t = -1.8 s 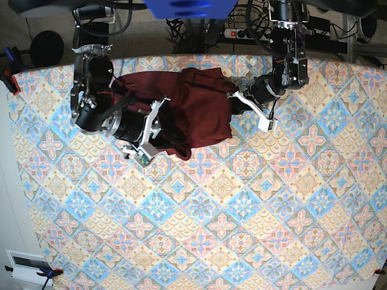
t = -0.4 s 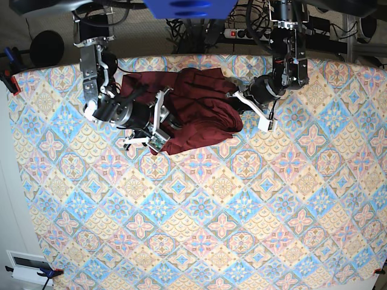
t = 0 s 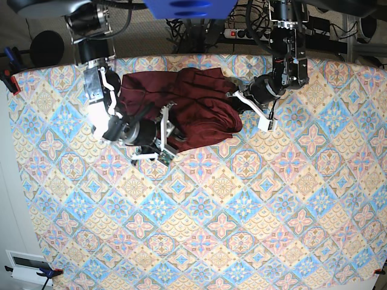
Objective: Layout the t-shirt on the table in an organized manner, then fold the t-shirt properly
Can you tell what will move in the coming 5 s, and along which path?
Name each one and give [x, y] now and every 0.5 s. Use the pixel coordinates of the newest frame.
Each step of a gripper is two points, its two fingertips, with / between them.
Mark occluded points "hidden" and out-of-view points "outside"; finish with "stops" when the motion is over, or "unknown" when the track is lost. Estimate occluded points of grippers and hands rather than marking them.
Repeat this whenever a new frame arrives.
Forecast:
robot's left gripper: [230, 110]/[229, 111] [230, 110]/[229, 110] [230, 111]/[229, 111] [230, 111]/[229, 111] [230, 111]/[229, 111] [230, 111]/[230, 111] [230, 111]/[229, 111] [230, 111]/[229, 111] [233, 113]/[233, 113] [253, 146]/[253, 146] [230, 153]/[221, 154]
robot's right gripper: [180, 135]/[173, 143] [183, 126]/[177, 136] [169, 133]/[169, 133] [169, 137]/[159, 149] [181, 123]/[173, 135] [163, 139]/[162, 139] [149, 149]/[148, 150] [202, 99]/[201, 100] [216, 75]/[214, 82] [198, 102]/[195, 109] [181, 115]/[177, 121]

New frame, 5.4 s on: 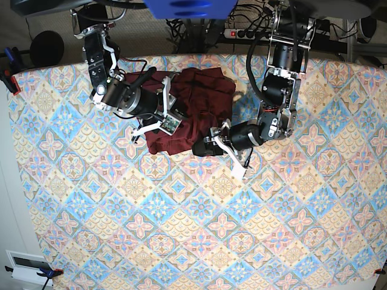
maroon t-shirt: [183, 111] [183, 111] [185, 111] [186, 111] [186, 111] [186, 110] [186, 109] [186, 110] [185, 112] [186, 125] [187, 135]
robot's left gripper: [205, 154]/[196, 154] [230, 153]/[229, 153] [224, 136]/[221, 136] [246, 142]/[239, 143] [218, 107]/[218, 107] [205, 94]/[204, 94] [211, 91]/[211, 91] [196, 86]/[196, 86] [197, 88]/[196, 88] [200, 116]/[200, 116] [206, 148]/[206, 148]
robot's right gripper: [181, 116]/[177, 122] [182, 115]/[178, 120] [200, 93]/[197, 99] [211, 85]/[208, 92] [176, 146]/[172, 152] [186, 133]/[186, 133] [168, 145]/[168, 145] [155, 160]/[155, 160] [148, 153]/[148, 153] [141, 117]/[141, 117] [149, 101]/[149, 102]

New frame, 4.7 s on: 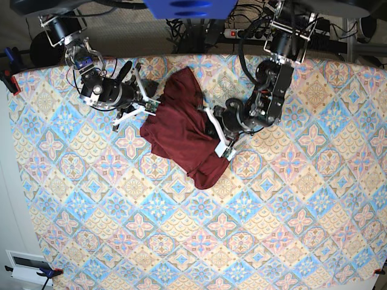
maroon t-shirt: [186, 131] [187, 138] [187, 140] [187, 143] [184, 145] stops
robot's left gripper: [205, 131]/[205, 131] [216, 146]/[215, 146] [231, 138]/[231, 139] [215, 152]/[215, 152] [194, 171]/[193, 171] [218, 167]/[218, 167] [195, 139]/[195, 139] [201, 135]/[201, 135] [206, 136]/[206, 136] stops
robot's right gripper: [143, 103]/[142, 104] [133, 116]/[133, 116] [119, 151]/[119, 151] [140, 140]/[140, 140] [159, 119]/[159, 119] [140, 143]/[139, 144] [138, 152]/[133, 157] [139, 158]/[133, 163] [151, 153]/[145, 159] [150, 162]/[144, 168] [142, 172]/[137, 178]

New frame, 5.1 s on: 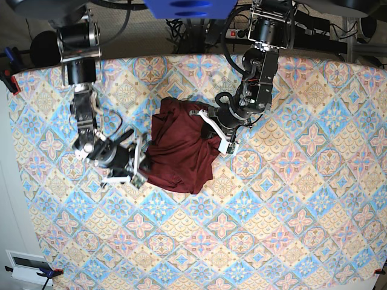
maroon t-shirt: [183, 146] [183, 146] [183, 146] [183, 146] [183, 146] [184, 146] [185, 146] [186, 146] [190, 145] stops
robot's left gripper: [206, 136]/[206, 136] [206, 136]/[206, 136] [207, 136]/[206, 136] [207, 133]/[207, 133] [210, 134]/[209, 134] [220, 137]/[219, 137] [221, 136]/[221, 136] [221, 136]/[221, 136] [246, 145]/[246, 146] [283, 139]/[283, 140] [284, 134]/[284, 135]
robot's right gripper: [145, 170]/[139, 176] [146, 152]/[139, 159] [152, 151]/[152, 151] [140, 173]/[140, 173] [140, 178]/[137, 181] [136, 157]/[133, 161] [146, 145]/[143, 148] [134, 172]/[132, 174] [136, 188]/[133, 191] [190, 150]/[189, 150] [224, 124]/[224, 124]

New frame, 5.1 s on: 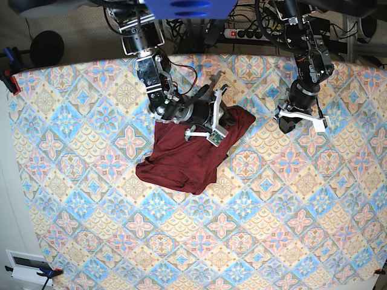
maroon t-shirt: [191, 144] [189, 149] [147, 160] [134, 159] [134, 159] [134, 159] [134, 159] [127, 161] [123, 162] [122, 162] [118, 165]
robot's left gripper: [284, 134]/[284, 134] [284, 134]/[284, 134] [284, 134]/[283, 134] [283, 134]/[283, 134] [282, 127]/[282, 128] [282, 128]/[282, 129] [282, 127]/[282, 127] stops
robot's right gripper: [230, 119]/[230, 120] [210, 120]/[210, 120] [147, 136]/[147, 136] [149, 143]/[149, 143] [159, 162]/[159, 162] [164, 160]/[164, 160] [158, 170]/[158, 170] [132, 179]/[132, 179] [128, 186]/[128, 186] [162, 134]/[161, 134] [147, 130]/[147, 130]

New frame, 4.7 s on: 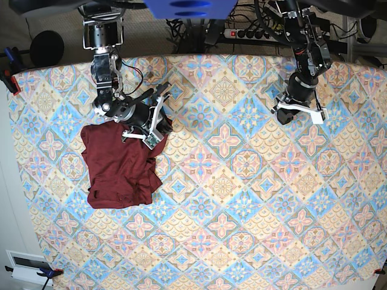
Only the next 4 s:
robot's left gripper: [282, 125]/[282, 126] [282, 124]/[281, 124] [281, 122]/[281, 122] [284, 115]/[284, 115] [288, 61]/[287, 61] [288, 17]/[287, 17] [248, 17]/[248, 17] [248, 14]/[248, 14] [243, 21]/[243, 21]
robot's right gripper: [166, 125]/[166, 125] [133, 136]/[133, 136] [138, 120]/[138, 120] [131, 97]/[131, 97] [103, 52]/[103, 52] outside [136, 5]/[136, 5] [125, 7]/[125, 7] [110, 20]/[110, 20]

